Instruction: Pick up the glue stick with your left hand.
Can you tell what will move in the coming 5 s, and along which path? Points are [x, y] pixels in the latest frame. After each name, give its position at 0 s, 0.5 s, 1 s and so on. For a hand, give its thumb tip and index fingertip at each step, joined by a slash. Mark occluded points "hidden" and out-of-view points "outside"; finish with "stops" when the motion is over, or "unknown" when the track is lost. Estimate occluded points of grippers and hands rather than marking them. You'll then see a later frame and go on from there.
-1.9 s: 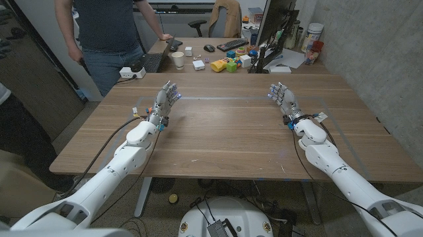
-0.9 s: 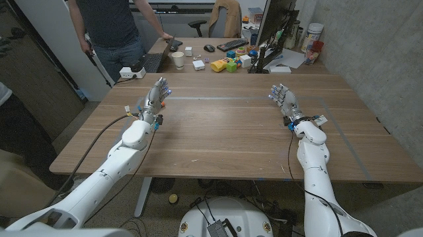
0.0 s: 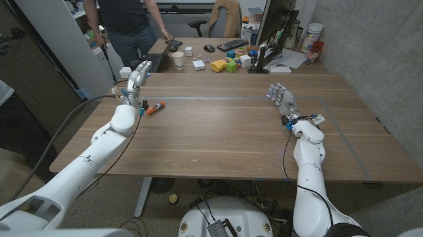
left robot hand: [151, 63]/[147, 62] [147, 51]/[141, 45] [156, 50]/[146, 38] [165, 49]/[151, 30] [161, 57]/[148, 39] [157, 65]/[144, 49] [155, 71]/[144, 56] [162, 77]/[153, 63] [166, 84]/[157, 70] [165, 91]/[156, 77] [163, 96]/[154, 82]
right robot hand: [278, 84]/[271, 86] [278, 84]/[270, 86] [279, 84]/[271, 86] [279, 84]/[271, 86] [279, 83]/[272, 85] [280, 81]/[272, 83] [280, 80]/[272, 81] [280, 80]/[272, 81] [280, 79]/[272, 81] [281, 78]/[273, 79] [284, 77]/[276, 78]
human hand on the left: [106, 44]/[103, 48] [130, 36]/[127, 40] [129, 37]/[127, 40] [129, 38]/[127, 41] [116, 40]/[114, 44] [105, 43]/[102, 47] [108, 43]/[106, 47] [119, 41]/[117, 45] [133, 39]/[131, 43] [136, 41]/[133, 44] [129, 43]/[126, 47]
human hand on the right: [166, 39]/[172, 38] outside outside outside outside [155, 41]/[159, 41] [155, 41]/[159, 41] [155, 39]/[160, 41] [162, 33]/[164, 36] [175, 33]/[178, 35] [174, 35]/[177, 38]
gloved human hand: outside outside outside outside outside outside outside outside outside [7, 21]/[24, 8] [15, 27]/[31, 14]

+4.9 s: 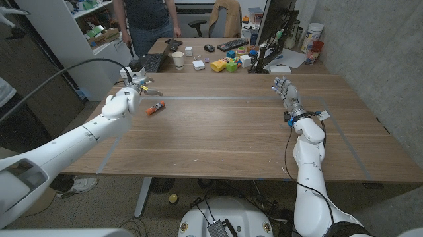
orange glue stick: [155, 108] [155, 108] [155, 108] [155, 108] [156, 108] [157, 108] [157, 110] [157, 109] [156, 102] [155, 95] [154, 87]
left robot hand: [163, 95]/[154, 81] [164, 99]/[156, 86] [165, 104]/[158, 92] [167, 108]/[161, 96] [166, 109]/[162, 100] [164, 107]/[161, 102] [164, 105]/[160, 104] [164, 103]/[160, 105] [164, 96]/[159, 99] [163, 89]/[157, 91] [161, 81]/[155, 82]
right robot hand: [284, 77]/[276, 78] [284, 75]/[277, 76] [284, 73]/[277, 75] [284, 72]/[277, 74] [285, 71]/[278, 73] stops
human hand on the left: [130, 42]/[128, 46] [125, 45]/[122, 49] [122, 47]/[120, 51] [123, 47]/[121, 51] [123, 47]/[120, 51] [123, 47]/[120, 51] [124, 46]/[121, 50] [126, 43]/[124, 47] [130, 37]/[128, 41] [133, 34]/[130, 38] [133, 34]/[130, 38]
human hand on the right: [176, 35]/[178, 38] [169, 35]/[172, 38] [165, 36]/[169, 38] [166, 36]/[169, 38] [165, 36]/[169, 38] [166, 36]/[169, 38] [167, 36]/[171, 38] [171, 36]/[174, 38] [175, 36]/[178, 38] [177, 35]/[180, 38] [179, 35]/[181, 38]
gloved human hand: [15, 26]/[30, 13] [17, 31]/[33, 19] [19, 36]/[36, 25] [21, 37]/[37, 28] [24, 36]/[37, 30] [25, 35]/[35, 32] [25, 33]/[33, 33] [20, 28]/[29, 27] [14, 21]/[24, 20] [9, 13]/[18, 12] outside

